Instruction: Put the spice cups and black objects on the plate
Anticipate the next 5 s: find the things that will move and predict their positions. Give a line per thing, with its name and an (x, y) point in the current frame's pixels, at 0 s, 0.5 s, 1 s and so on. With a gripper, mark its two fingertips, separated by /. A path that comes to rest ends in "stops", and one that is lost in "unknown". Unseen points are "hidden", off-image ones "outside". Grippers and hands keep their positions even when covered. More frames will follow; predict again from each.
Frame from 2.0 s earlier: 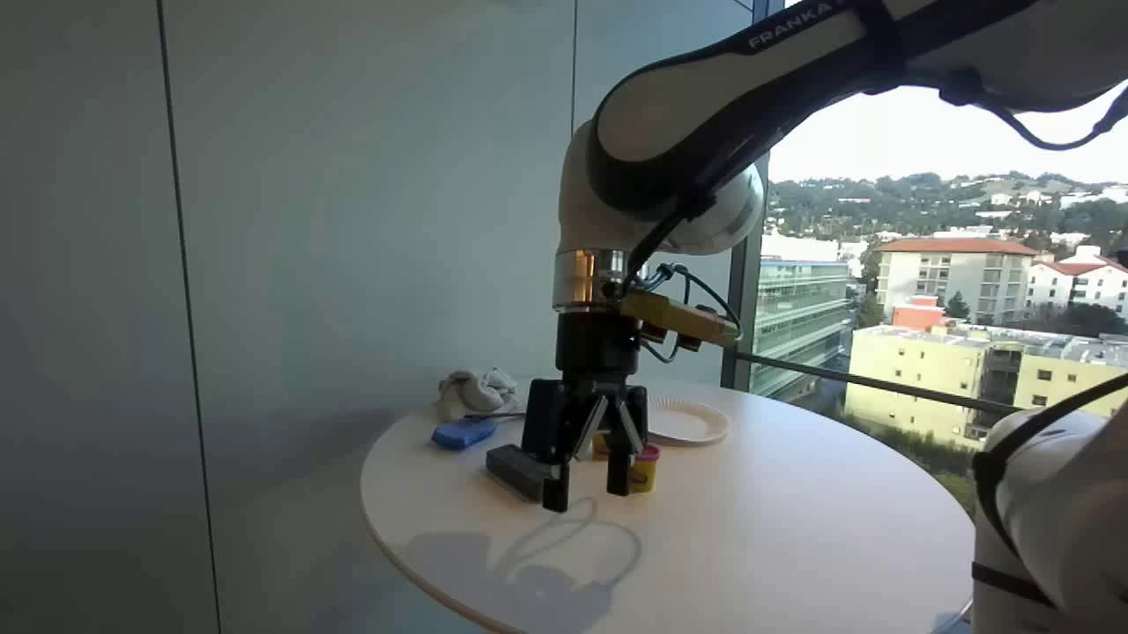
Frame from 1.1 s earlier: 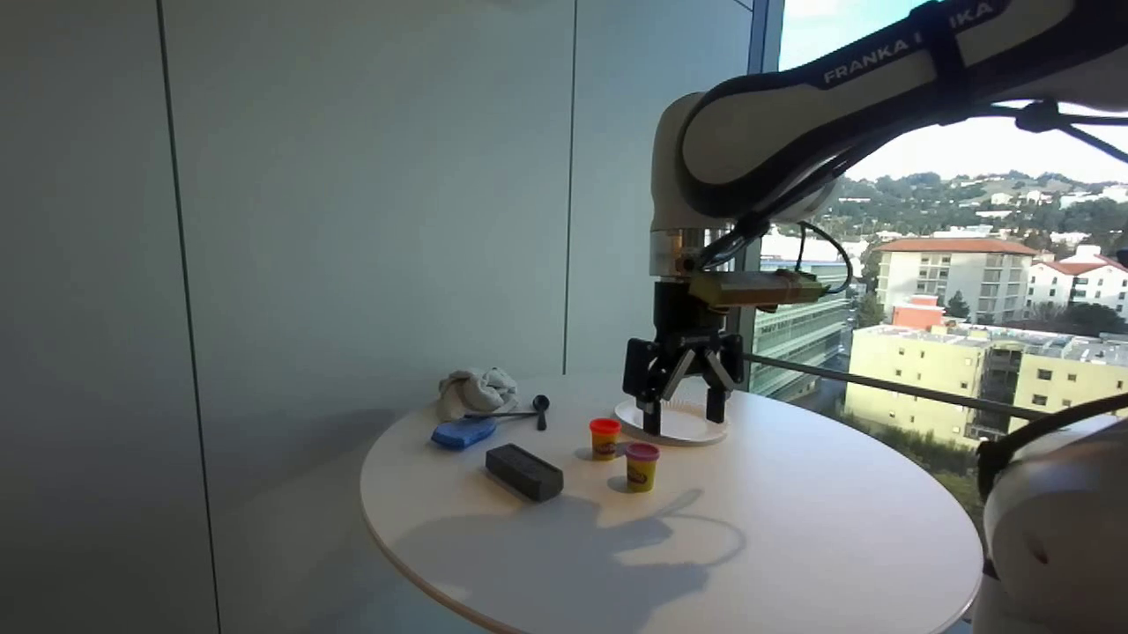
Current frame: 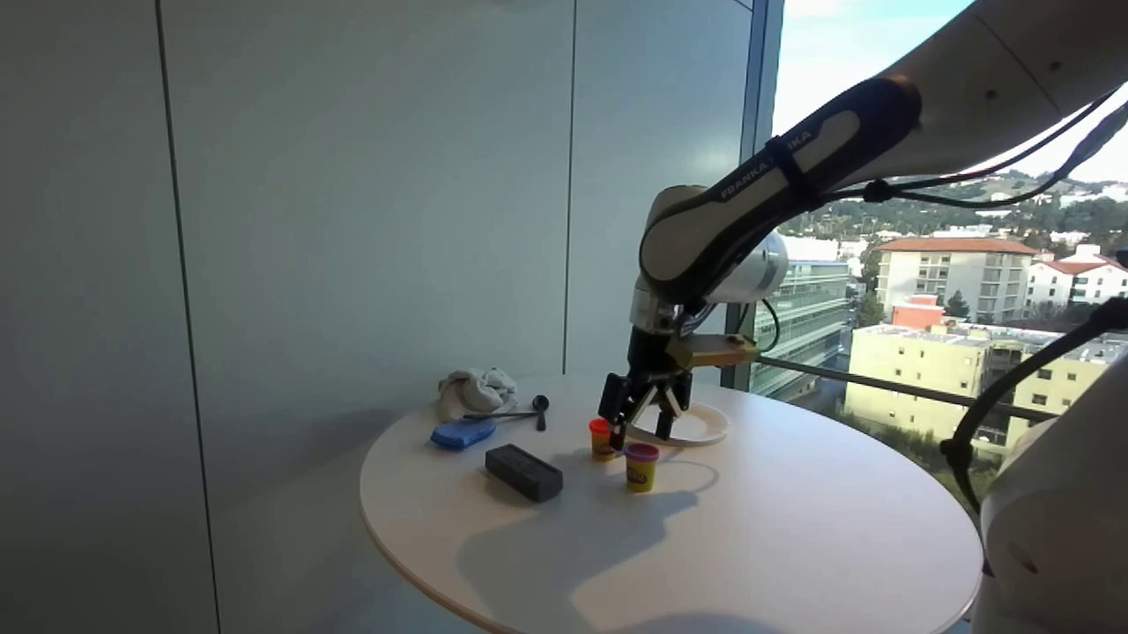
yellow cup with purple lid: (641, 467) (637, 468) (640, 458) (651, 435) (688, 373) (714, 326) (691, 342) (663, 373) (657, 387) (656, 394) (656, 406)
gripper: (660, 436)/(618, 446) (652, 463)/(617, 474) (646, 471)/(625, 479) (660, 429)/(638, 438) (714, 332)/(690, 341) (725, 327)/(703, 334) (701, 343)/(683, 349) (674, 375)/(657, 380) (669, 393)/(651, 396) (666, 397)/(648, 398) (666, 407)/(649, 409)

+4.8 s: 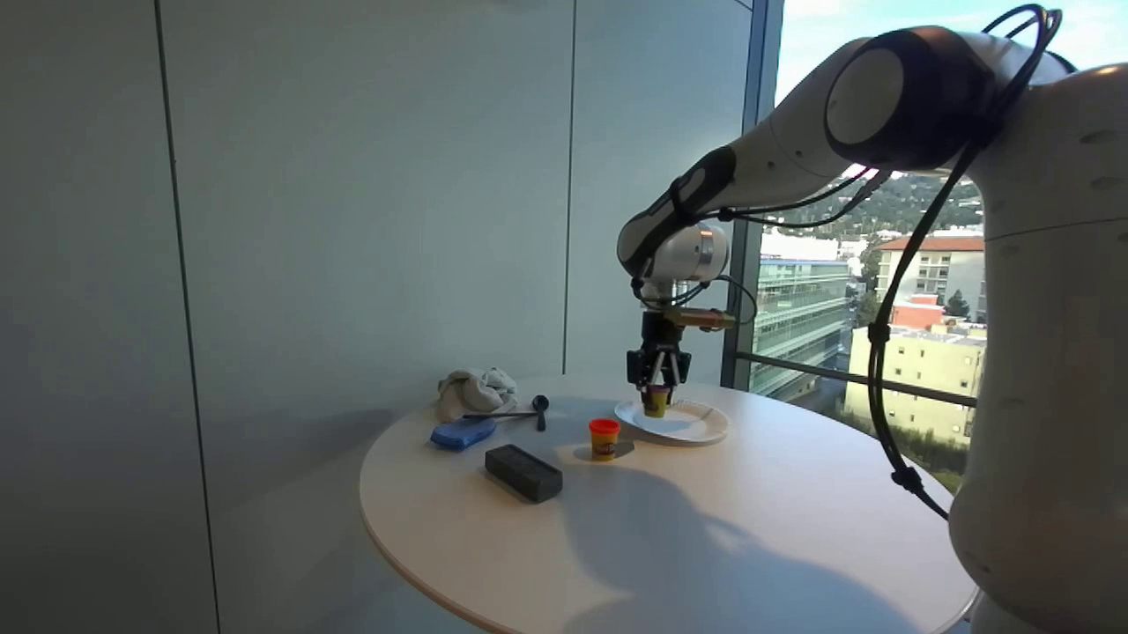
gripper: (666, 405)/(649, 407) (668, 404)/(643, 406) (664, 385)/(632, 388) (607, 394)/(581, 400) (609, 411)/(578, 426) (626, 413)/(589, 433) (635, 415)/(598, 432) (615, 414)/(579, 423) (614, 425)/(580, 432) (611, 438)/(591, 443) (622, 430)/(592, 440)

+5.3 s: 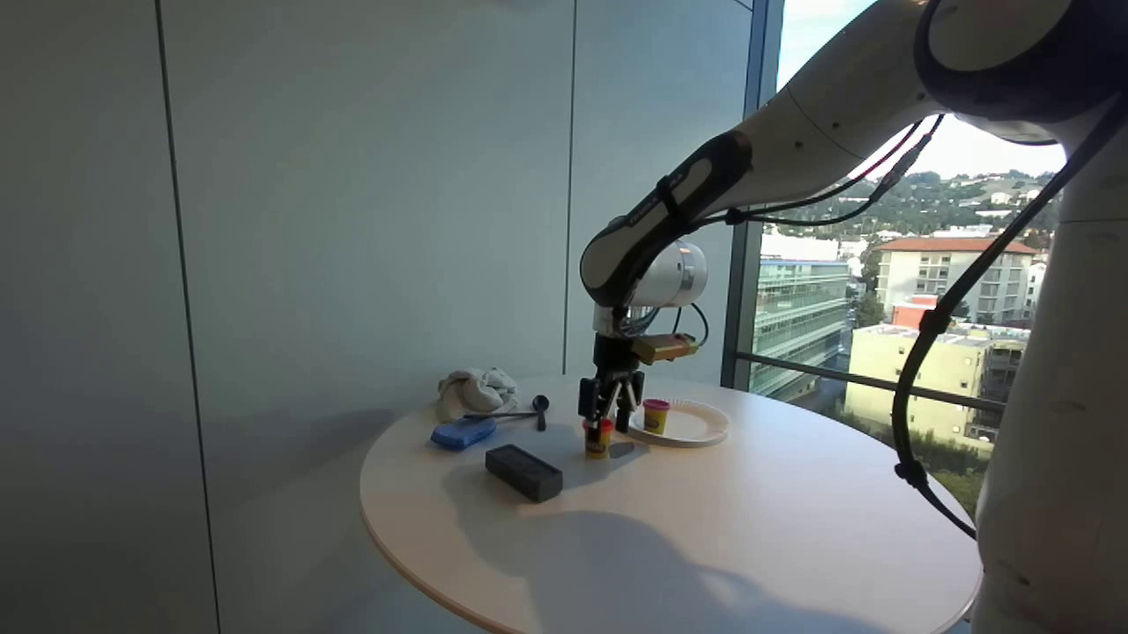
yellow cup with red lid: (599, 439) (601, 432) (615, 399) (654, 353) (684, 356) (693, 391) (692, 395) (686, 402) (684, 408) stops
gripper: (621, 431)/(595, 441) (615, 430)/(602, 439) (622, 406)/(609, 416) (676, 333)/(657, 342) (703, 362)/(682, 369) (707, 396)/(686, 404) (709, 395)/(687, 401) (700, 405)/(677, 409) (700, 408)/(675, 413) (705, 392)/(660, 400) (672, 336)/(628, 348)

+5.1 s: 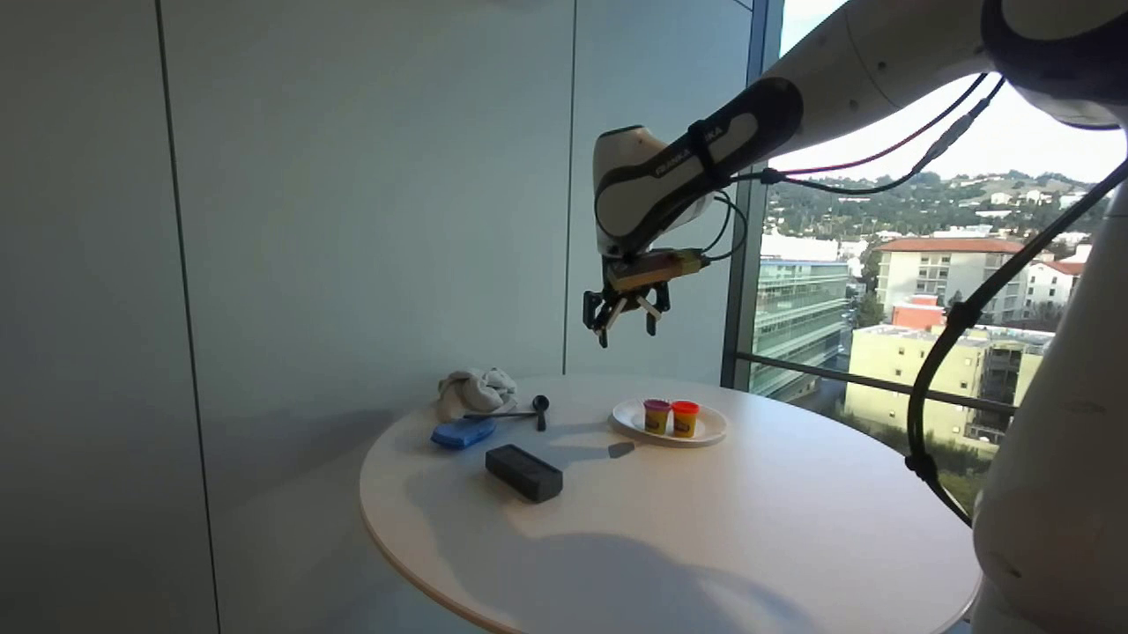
gripper: (649, 333)/(605, 344) (588, 366)/(550, 377) (566, 364)/(538, 375) (561, 370)/(530, 377) (553, 377)/(512, 382) (557, 385)/(514, 391) (553, 394)/(511, 398) (559, 406)/(517, 409) (557, 415)/(514, 417) (551, 412)/(509, 414) (547, 410)/(505, 411)

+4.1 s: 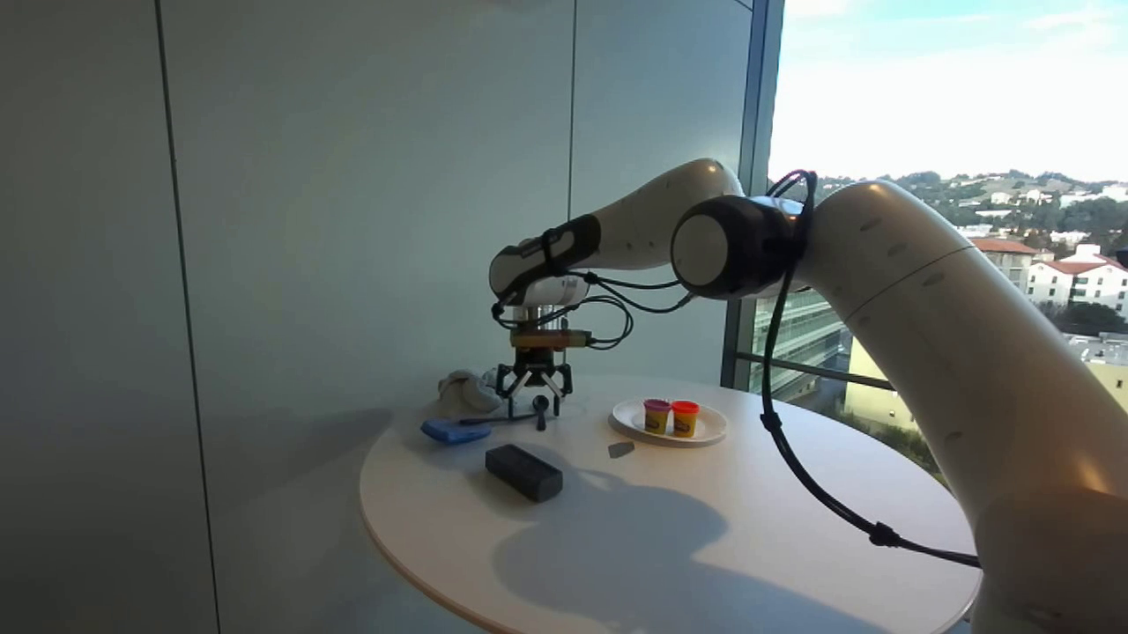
black measuring spoon: (541, 412) (541, 412) (541, 412) (539, 412) (536, 410) (533, 402) (539, 378) (584, 359) (636, 368) (671, 382) (684, 390)
slim black spoon: (495, 419) (495, 419) (494, 419) (500, 420) (520, 419) (534, 417) stops
blue plastic object: (455, 432) (453, 432) (452, 432) (456, 432) (491, 436) (521, 440) stops
gripper: (556, 415)/(514, 417) (548, 411)/(507, 412) (548, 412)/(506, 413) (546, 416)/(514, 417) (537, 417)/(530, 417) (535, 414)/(530, 414) (538, 388)/(535, 388) (588, 364)/(585, 365) (651, 376)/(646, 377) (681, 390)/(677, 391) (691, 393)/(686, 394)

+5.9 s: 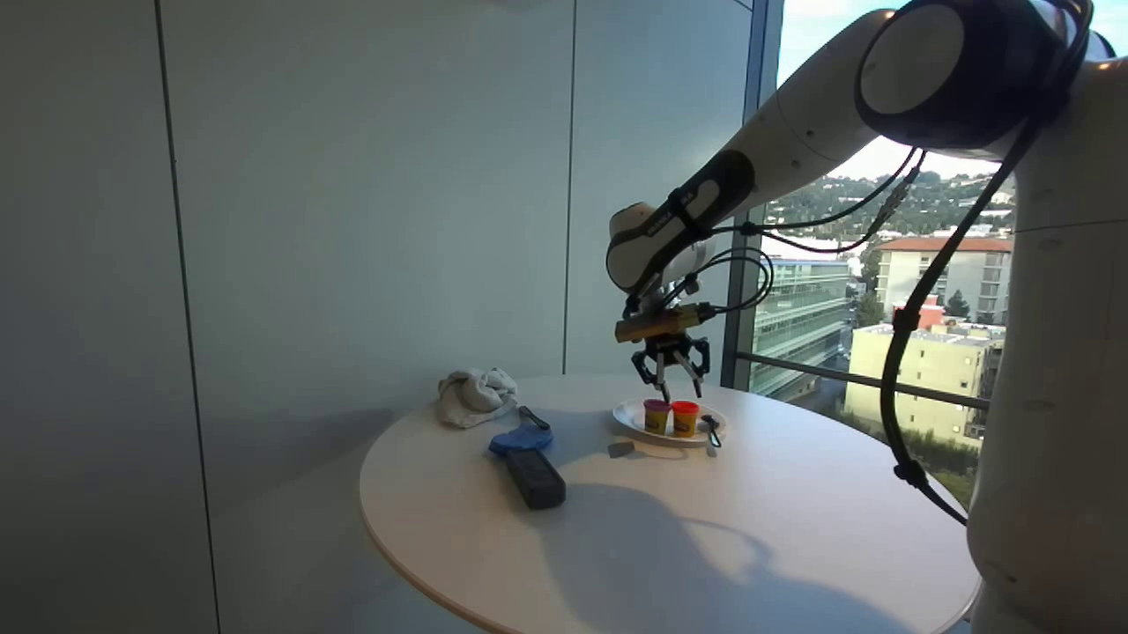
slim black spoon: (534, 417) (534, 417) (534, 417) (534, 417) (534, 417) (534, 417) (536, 418) (538, 419) (540, 418) (553, 401) (583, 359)
gripper: (699, 395)/(671, 400) (683, 355)/(637, 366) (607, 349)/(559, 357) (568, 381)/(525, 386) (560, 402)/(522, 406) (568, 402)/(530, 407) (564, 412)/(525, 419) (555, 420)/(530, 425) (539, 423)/(532, 424) (548, 409)/(542, 410) (602, 350)/(596, 351)

